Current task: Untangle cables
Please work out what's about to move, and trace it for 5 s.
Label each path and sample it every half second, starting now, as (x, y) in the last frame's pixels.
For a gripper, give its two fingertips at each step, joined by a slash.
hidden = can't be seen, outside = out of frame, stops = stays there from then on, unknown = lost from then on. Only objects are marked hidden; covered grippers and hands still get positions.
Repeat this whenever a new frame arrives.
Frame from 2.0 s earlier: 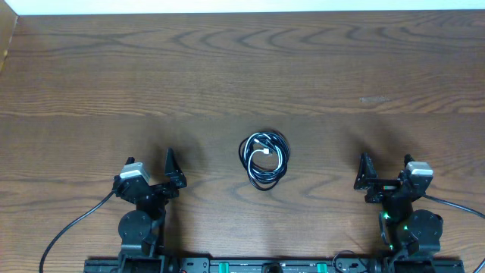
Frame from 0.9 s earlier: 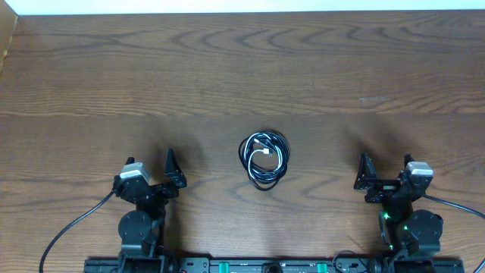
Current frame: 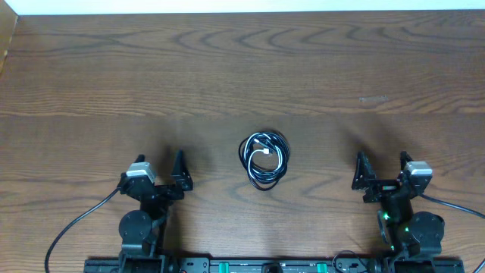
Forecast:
white cable: (264, 155) (264, 155) (264, 155) (264, 155) (264, 155) (264, 155) (264, 155) (264, 155) (264, 157) (261, 159) (255, 143)
long black cable: (264, 161) (264, 161) (264, 161) (264, 161) (264, 161) (264, 161) (264, 161) (264, 161) (264, 163) (262, 164) (258, 144)
short black cable: (265, 157) (265, 157) (265, 157) (265, 157) (265, 157) (265, 157) (265, 157) (265, 157) (265, 159) (262, 161) (257, 146)
robot's left gripper: (144, 155)/(180, 151) (144, 131)/(181, 123) (165, 146)/(195, 139) (170, 169)/(197, 162) (201, 166)/(223, 166) (226, 166)/(247, 166) (240, 167)/(261, 166) (240, 164)/(257, 162) (244, 165)/(250, 164) (247, 166)/(249, 166) (239, 133)/(241, 134)
robot's right gripper: (360, 153)/(398, 153) (348, 124)/(383, 123) (284, 137)/(314, 134) (274, 139)/(304, 138) (261, 118)/(291, 113) (279, 109)/(314, 104) (287, 115)/(323, 112) (288, 119)/(324, 116) (288, 119)/(324, 116) (295, 118)/(319, 116) (294, 118)/(320, 116)

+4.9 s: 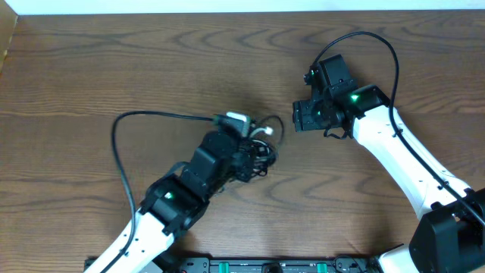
white cable: (255, 148) (254, 121) (271, 162) (271, 165) (272, 74) (275, 62) (268, 115) (260, 125) (259, 126) (258, 129) (254, 134)
long black cable: (258, 150) (258, 121) (274, 168) (271, 171) (268, 82) (272, 72) (269, 124) (260, 133) (260, 133) (259, 135) (257, 139)
short black cable: (257, 152) (256, 125) (274, 162) (272, 166) (273, 76) (270, 61) (258, 111) (248, 122) (247, 122) (245, 125) (242, 130)
robot's left gripper: (251, 142)/(253, 143) (259, 98)/(260, 99) (230, 115)/(250, 119) (212, 138)/(233, 139) (211, 144)/(231, 145) (210, 144)/(232, 145) (210, 144)/(232, 145) (209, 145)/(232, 146) (208, 148)/(231, 149) stops
robot's right gripper: (294, 118)/(320, 116) (281, 126)/(309, 119) (276, 124)/(305, 115) (276, 145)/(293, 140) (270, 88)/(270, 88) (272, 48)/(272, 48) (237, 62)/(247, 56) (259, 100)/(295, 82) (267, 114)/(282, 106) (245, 111)/(261, 101) (245, 121)/(262, 110)

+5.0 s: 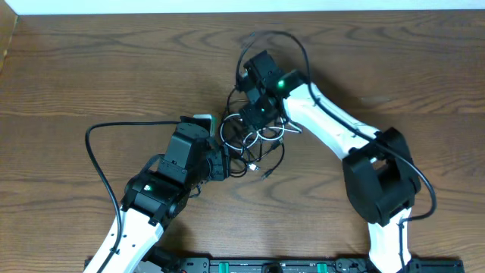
white cable: (254, 134) (254, 123) (258, 81) (274, 115) (282, 155) (282, 158) (283, 161) (283, 161) (283, 161) (284, 158) (295, 147)
long black cable: (257, 139) (259, 127) (265, 81) (289, 105) (304, 138) (306, 135) (307, 133) (306, 132) (306, 132) (302, 130) (306, 124)
short black cable: (242, 130) (244, 117) (239, 70) (245, 62) (252, 76) (251, 77) (250, 78) (248, 78) (246, 77) (238, 76) (254, 77)
robot's right gripper: (245, 121)/(262, 110) (254, 117)/(254, 117) (256, 30)/(256, 30) (256, 65)/(284, 48) (258, 110)/(289, 95) (277, 140)/(297, 129) (272, 148)/(278, 142) (259, 135)/(269, 127) (262, 148)/(263, 147) (261, 125)/(261, 125) (306, 50)/(306, 50)

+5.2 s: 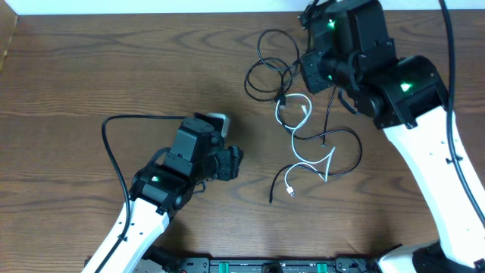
white cable: (302, 142) (299, 146) (297, 147) (297, 150) (298, 152) (298, 152) (298, 152) (297, 153) (295, 153) stops
long black cable: (311, 121) (299, 124) (305, 127) (336, 124) (362, 122) (345, 124) (314, 119) (311, 127) (307, 136) (305, 136) (303, 136)
short black cable: (268, 78) (220, 85) (255, 83) (253, 85) (248, 87) stops
robot's left gripper: (220, 149)/(242, 153) (237, 138)/(258, 145) (237, 105)/(260, 111) (241, 102)/(267, 103) (236, 111)/(262, 109) (263, 131)/(285, 141) (279, 139)/(298, 156) (286, 98)/(312, 120) (282, 71)/(312, 91) (292, 72)/(293, 72) (295, 75)/(297, 75)
robot's right gripper: (309, 54)/(309, 54) (263, 77)/(263, 77) (285, 85)/(285, 85) (323, 108)/(323, 108) (463, 74)/(463, 74) (364, 40)/(364, 40) (305, 30)/(305, 30) (289, 59)/(289, 59) (286, 81)/(286, 81) (293, 80)/(293, 80) (359, 42)/(418, 33)

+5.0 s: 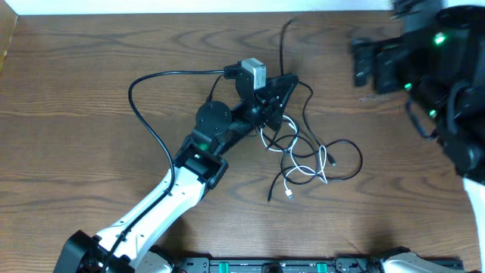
long black cable: (303, 136) (280, 128) (261, 122) (258, 124) (254, 126) (252, 127) (253, 128) (242, 129) (237, 129) (232, 130) (226, 133)
robot's left gripper: (295, 75)/(297, 75) (268, 68)/(269, 69) (234, 73)/(235, 74) (235, 73)/(236, 74) (235, 73)/(236, 74) (231, 71)/(232, 72) (231, 71)/(232, 72) (222, 66)/(224, 67) (211, 61)/(213, 62) (207, 61)/(208, 63) (202, 64)/(204, 65)
robot's right gripper: (359, 42)/(418, 33) (345, 79)/(386, 57) (302, 113)/(316, 78) (272, 155)/(264, 115) (246, 141)/(241, 101) (240, 141)/(231, 101) (237, 140)/(225, 98) (224, 156)/(207, 114) (223, 153)/(208, 115) (219, 155)/(205, 121) (205, 171)/(188, 140)

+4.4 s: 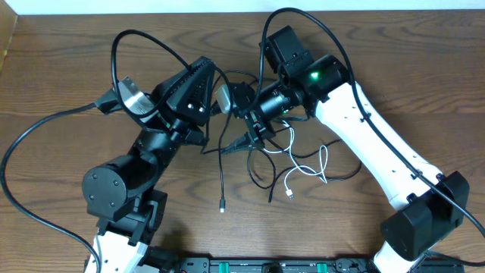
long black cable: (233, 129) (227, 133) (221, 136) (219, 135) (223, 133) (242, 127) (244, 140) (244, 142) (244, 142) (242, 140) (239, 139)
robot's right gripper: (221, 151)/(208, 118) (206, 171)/(189, 138) (199, 166)/(189, 150) (185, 166)/(181, 160) (191, 146)/(191, 146) (240, 86)/(240, 86) (241, 86)/(246, 79) (250, 158)/(249, 122) (249, 184)/(244, 150) (230, 195)/(220, 161) (216, 165)/(216, 165)

